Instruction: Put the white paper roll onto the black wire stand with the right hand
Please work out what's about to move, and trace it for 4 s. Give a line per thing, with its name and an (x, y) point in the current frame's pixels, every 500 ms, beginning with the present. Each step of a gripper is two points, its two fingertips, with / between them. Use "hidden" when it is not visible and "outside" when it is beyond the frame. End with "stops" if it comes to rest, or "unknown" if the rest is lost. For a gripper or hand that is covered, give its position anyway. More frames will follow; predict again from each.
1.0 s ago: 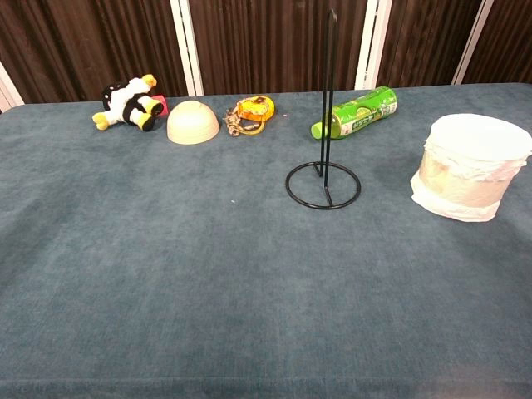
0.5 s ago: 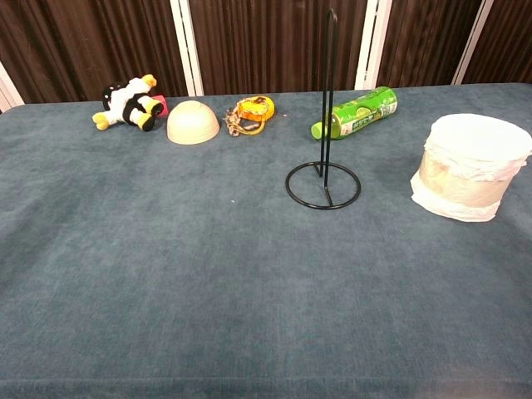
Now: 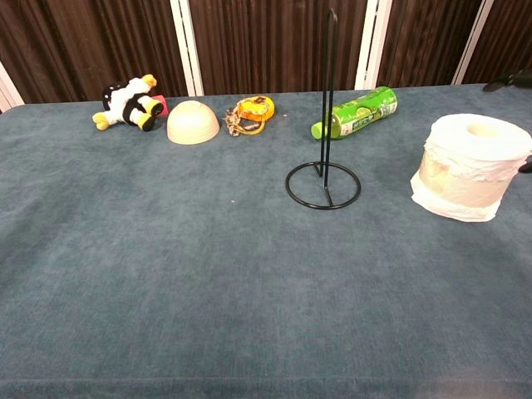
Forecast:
white paper roll: (470, 167) (470, 167) (475, 97) hidden (366, 0) (356, 5) (352, 51) (335, 154) (323, 156)
black wire stand: (325, 133) (325, 133) (325, 133) (325, 133) (325, 133) (327, 133) (332, 132) (337, 133) (324, 132)
right gripper: (483, 90)/(518, 170) (455, 116)/(491, 190) (465, 48)/(500, 120) outside outside outside (350, 0)/(372, 19) outside outside

